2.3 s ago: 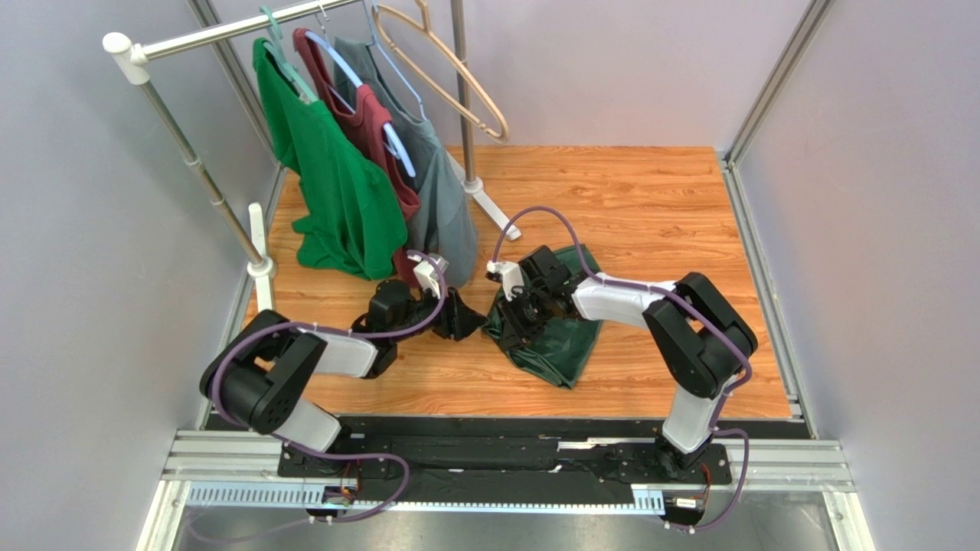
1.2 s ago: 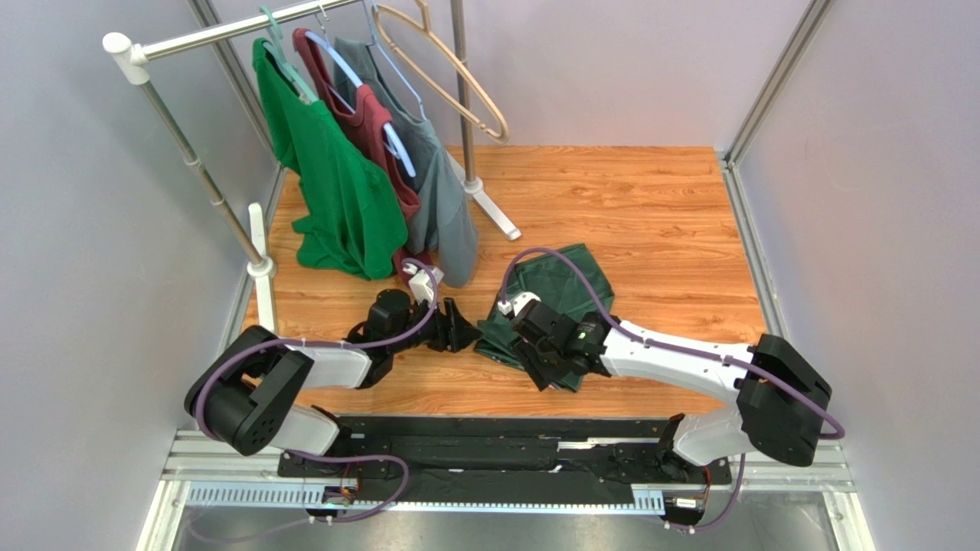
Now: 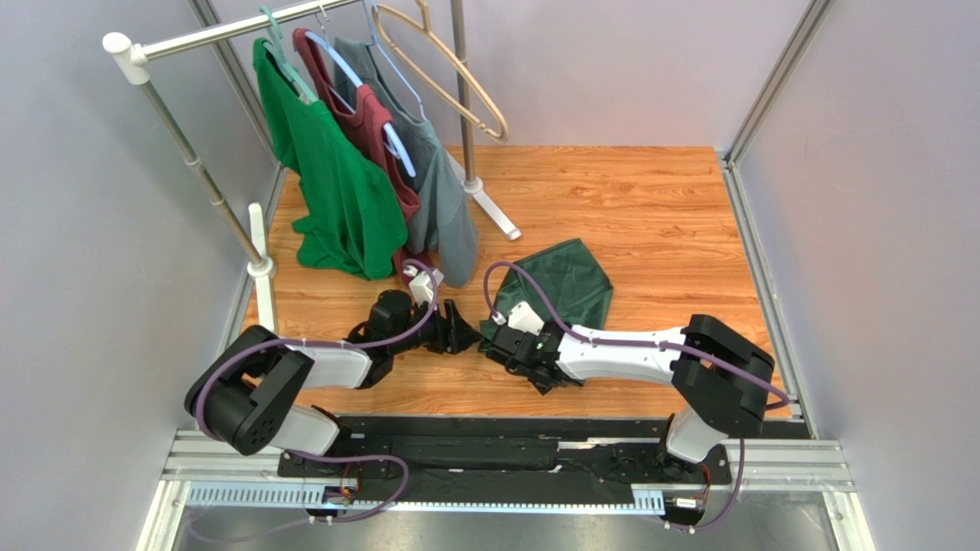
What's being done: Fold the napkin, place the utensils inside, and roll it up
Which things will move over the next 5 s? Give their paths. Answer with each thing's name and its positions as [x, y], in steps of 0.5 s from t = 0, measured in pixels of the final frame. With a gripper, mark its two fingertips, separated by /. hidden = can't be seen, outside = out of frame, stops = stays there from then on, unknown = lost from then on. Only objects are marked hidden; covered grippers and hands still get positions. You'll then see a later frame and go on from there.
robot's left gripper: [466, 332]/[482, 335] [470, 338]/[485, 341] [472, 344]/[487, 344] [472, 346]/[487, 346] [474, 346]/[488, 346] [470, 340]/[486, 342] [466, 326]/[483, 335] [476, 316]/[492, 329] [470, 318]/[490, 323] [489, 323]/[502, 338] [489, 316]/[504, 329]
robot's right gripper: [553, 375]/[576, 357] [542, 376]/[564, 359] [533, 375]/[551, 359] [539, 367]/[547, 360] [542, 360]/[542, 360] [534, 362]/[534, 362] [524, 366]/[524, 366] stops

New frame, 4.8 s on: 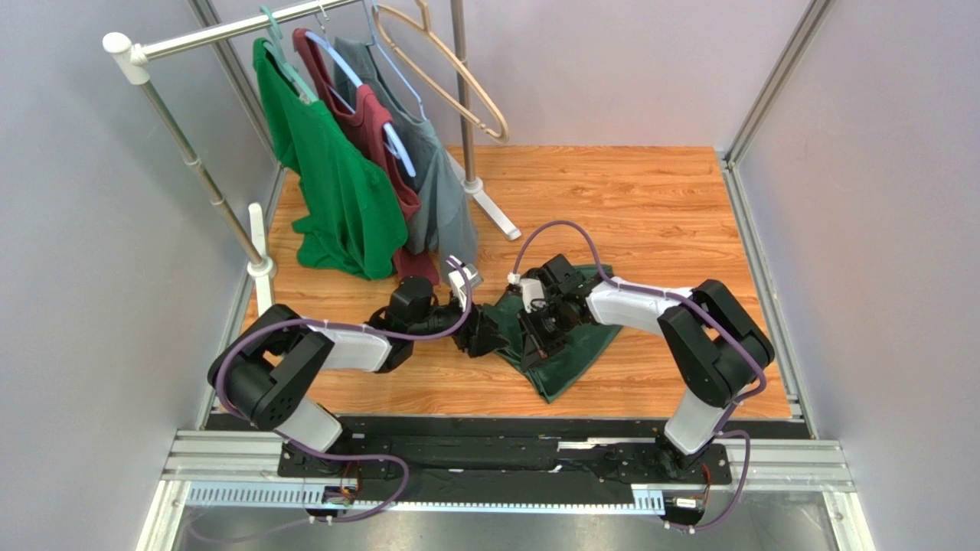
robot's left gripper: [498, 326]/[509, 341] [471, 310]/[492, 315] [469, 312]/[489, 313] [474, 321]/[494, 321] [476, 323]/[489, 323] [476, 325]/[487, 324] [476, 325]/[487, 325] [474, 324]/[485, 323] [462, 311]/[479, 312] [460, 315]/[477, 323] [471, 310]/[487, 321]
robot's right gripper: [523, 367]/[523, 367] [524, 363]/[526, 361] [512, 366]/[533, 353] [528, 378]/[548, 368] [516, 377]/[540, 360] [517, 362]/[532, 349] [517, 362]/[521, 357] stops

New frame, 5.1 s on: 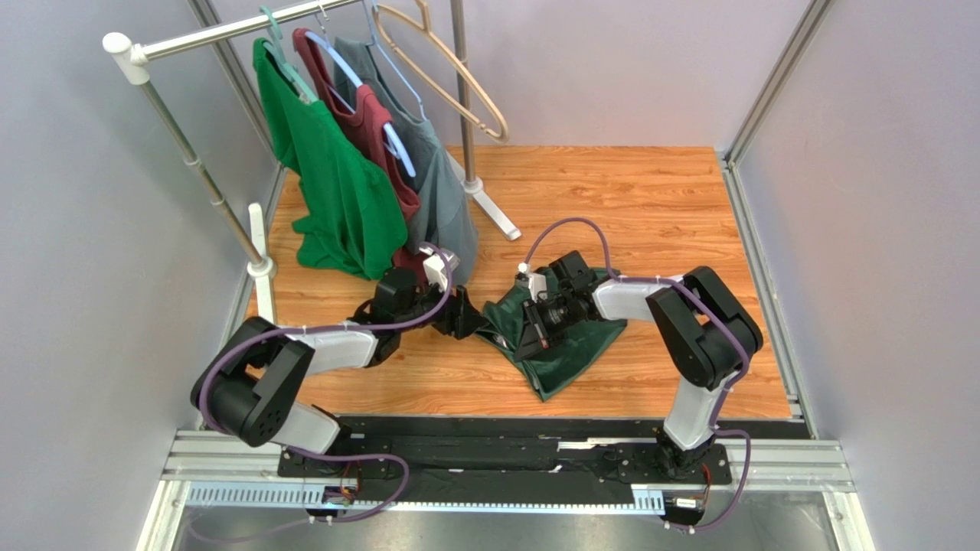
robot's left gripper: [470, 308]/[487, 318] [475, 298]/[494, 301] [485, 310]/[495, 310] [488, 316]/[488, 316] stops
robot's right gripper: [515, 357]/[515, 357] [516, 355]/[516, 355] [515, 354]/[515, 354] [515, 352]/[517, 352] [497, 340]/[512, 329] [496, 360]/[516, 338] [501, 361]/[520, 341] [509, 357]/[526, 342] [515, 357]/[528, 345] [515, 353]/[521, 347] [513, 355]/[513, 355]

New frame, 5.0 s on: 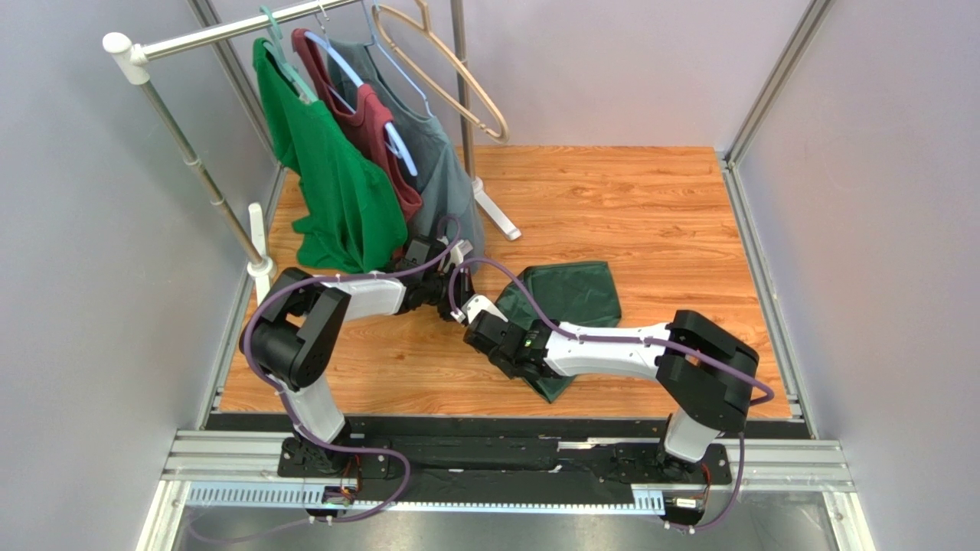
robot's left gripper: [487, 319]/[487, 319] [487, 319]/[487, 319] [487, 318]/[487, 318] [479, 319]/[488, 318] [463, 320]/[476, 320] [466, 308]/[478, 316] [495, 316]/[504, 328] [498, 326]/[506, 337] [493, 330]/[502, 342] [478, 314]/[492, 327] [472, 335]/[487, 343]
robot's right gripper: [513, 356]/[513, 355] [504, 370]/[516, 357] [508, 368]/[513, 362] [510, 364]/[510, 364] [507, 375]/[507, 375] [509, 368]/[509, 368] [517, 364]/[517, 364] [521, 358]/[521, 358] stops

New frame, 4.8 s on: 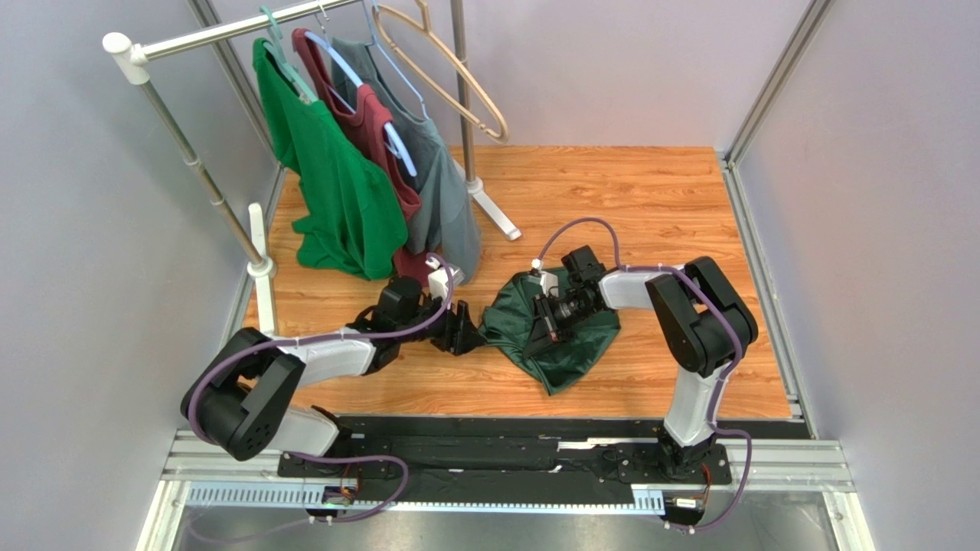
robot's left gripper: [472, 332]/[486, 340] [476, 348]/[491, 352] [488, 344]/[502, 345] [497, 330]/[509, 329] [497, 319]/[509, 317] [497, 319]/[510, 317] [491, 317]/[507, 315] stops
robot's right gripper: [524, 353]/[524, 353] [524, 353]/[524, 353] [524, 353]/[524, 353] [525, 353]/[525, 353] [525, 353]/[525, 353] [525, 353]/[525, 353] [519, 344]/[533, 344] [519, 364]/[537, 355] [533, 384]/[546, 376] [538, 387]/[538, 387] [542, 386]/[547, 385]

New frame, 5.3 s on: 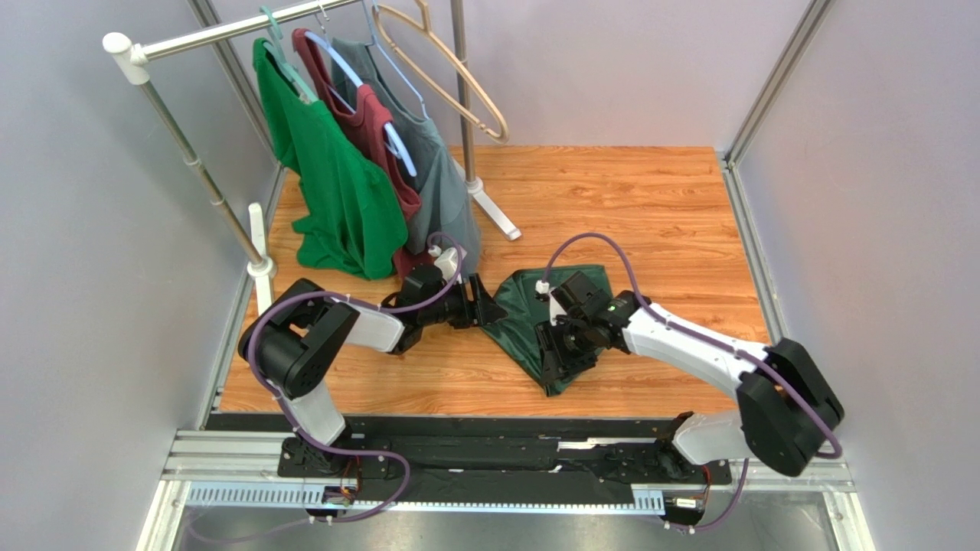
robot's right gripper: [543, 382]/[558, 378] [538, 389]/[551, 380] [544, 393]/[552, 387] [556, 387]/[556, 387] [559, 386]/[561, 386] [543, 349]/[566, 342] [498, 363]/[515, 346] [503, 357]/[516, 345] [512, 356]/[526, 343] [517, 349]/[529, 339] [518, 349]/[522, 346]

